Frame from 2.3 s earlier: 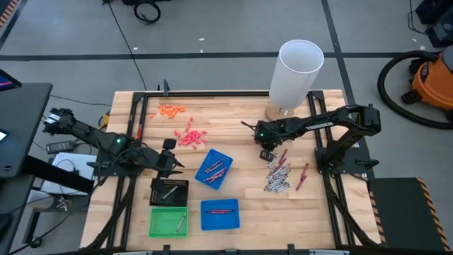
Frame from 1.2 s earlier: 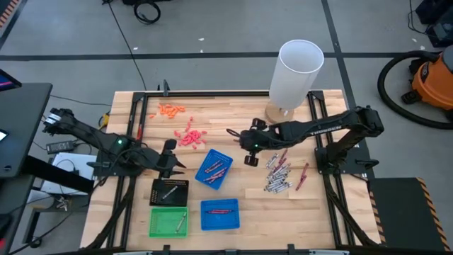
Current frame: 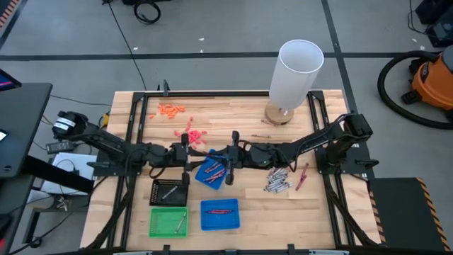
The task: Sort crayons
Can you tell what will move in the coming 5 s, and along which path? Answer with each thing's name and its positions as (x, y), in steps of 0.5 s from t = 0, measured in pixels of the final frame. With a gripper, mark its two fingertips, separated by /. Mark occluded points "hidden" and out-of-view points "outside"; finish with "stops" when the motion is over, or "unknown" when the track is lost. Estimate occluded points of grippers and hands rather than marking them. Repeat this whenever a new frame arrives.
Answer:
pink crayon: (208, 155) (208, 155) (208, 155) (209, 155) (210, 156) (212, 157) (213, 179) (214, 200) (216, 215) (217, 223) (220, 225)
robot's left gripper: (209, 155)/(209, 160) (212, 154)/(212, 159) (217, 152)/(218, 161) (217, 154)/(218, 159) (218, 155)/(218, 157) (218, 158)/(218, 159) (215, 177)/(215, 179) (218, 199)/(217, 201) (220, 211)/(220, 213) (216, 213)/(215, 216) (216, 211)/(214, 217)
robot's right gripper: (208, 156)/(209, 154) (208, 155)/(208, 154) (208, 156)/(208, 154) (208, 156)/(209, 155) (209, 159)/(209, 154) (215, 158)/(217, 151) (233, 151)/(236, 145) (238, 152)/(241, 147) (238, 159)/(241, 153) (238, 158)/(241, 152) (251, 159)/(254, 153)

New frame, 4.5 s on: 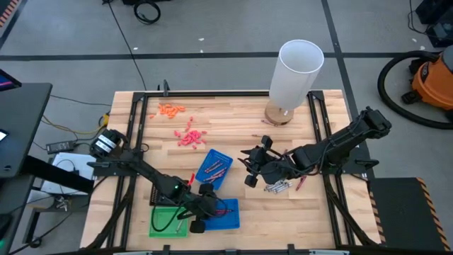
pale pink crayon: (261, 136) (261, 136) (261, 136) (261, 136) (261, 136) (261, 136) (261, 136) (261, 136) hidden (236, 144) (223, 158)
robot's left gripper: (216, 212)/(215, 216) (216, 210)/(214, 216) (216, 199)/(214, 205) (218, 192)/(215, 198) (211, 188)/(209, 194) (202, 179)/(200, 185) (197, 177)/(195, 183) (197, 177)/(195, 183) (189, 182)/(187, 188) stops
robot's right gripper: (238, 158)/(241, 152) (252, 159)/(254, 153) (258, 156)/(260, 151) (259, 153)/(261, 148) (257, 140)/(259, 136) (258, 136)/(260, 132) (262, 140)/(264, 136) (263, 140)/(263, 139) (252, 142)/(253, 141) (238, 144)/(238, 143) (222, 156)/(222, 155)

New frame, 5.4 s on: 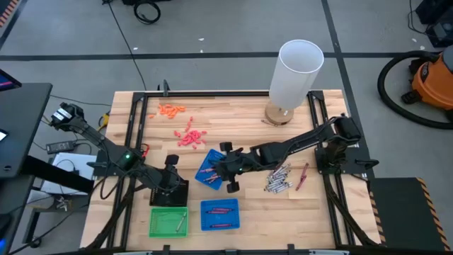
robot's right gripper: (213, 170)/(213, 169) (213, 174)/(212, 173) (217, 172)/(217, 170) (215, 168)/(215, 167) (217, 166)/(216, 162) (232, 150)/(232, 145) (251, 144)/(251, 140) (251, 146)/(251, 141) (255, 149)/(255, 144) (262, 147)/(264, 143) (263, 146)/(265, 142)

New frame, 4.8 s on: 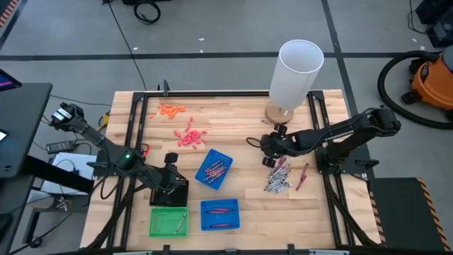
pink crayon: (282, 157) (282, 157) hidden hidden (282, 157) (282, 157) (282, 157) hidden hidden hidden (226, 209)
grey crayon: hidden hidden hidden (271, 161) (271, 161) (271, 161) (271, 161) hidden hidden hidden (241, 145)
robot's right gripper: (262, 145)/(264, 141) (264, 148)/(266, 144) (257, 167)/(258, 163) (274, 161)/(275, 157) (286, 158)/(287, 153) (287, 154)/(285, 150) (286, 155)/(284, 152) (286, 154)/(286, 153) (277, 154)/(276, 153) (245, 178)/(245, 177) (233, 202)/(233, 201)

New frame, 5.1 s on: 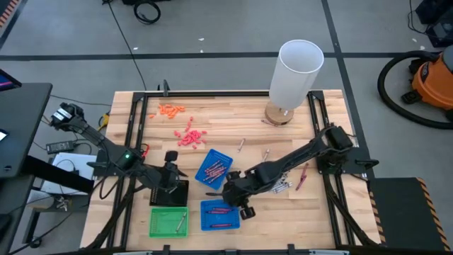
pink crayon: (226, 209) (224, 213) (224, 220) stops
robot's left gripper: (188, 176)/(187, 183) (196, 158)/(197, 164) (206, 149)/(207, 158) (218, 142)/(220, 149) (232, 139)/(234, 146) (235, 139)/(238, 145) (235, 140)/(238, 146) (236, 142)/(237, 145) (236, 144)/(236, 144) (237, 142)/(237, 143) (235, 146)/(235, 146)
robot's right gripper: (231, 204)/(230, 203) (230, 210)/(229, 207) (241, 191)/(240, 188) (254, 173)/(255, 169) (261, 167)/(262, 164) (260, 169)/(261, 165) (259, 169)/(259, 165) (259, 169)/(259, 166) (259, 170)/(259, 166) (259, 170)/(259, 167) (259, 165)/(260, 162)

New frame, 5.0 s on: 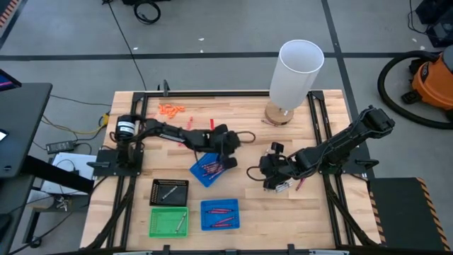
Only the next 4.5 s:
robot's left gripper: (235, 146)/(235, 146) (223, 154)/(223, 155) (216, 164)/(216, 165) (196, 208)/(196, 208) (177, 225)/(177, 226) (171, 220)/(172, 221) (169, 220)/(171, 224) (185, 193)/(186, 199) (184, 163)/(185, 167) (180, 149)/(180, 154)
robot's right gripper: (259, 165)/(260, 162) (261, 156)/(262, 153) (259, 153)/(260, 150) (256, 158)/(257, 154) (254, 163)/(254, 159) (254, 164)/(254, 160) (254, 161)/(254, 157) (243, 146)/(244, 143) (241, 148)/(242, 144) (251, 144)/(251, 140)

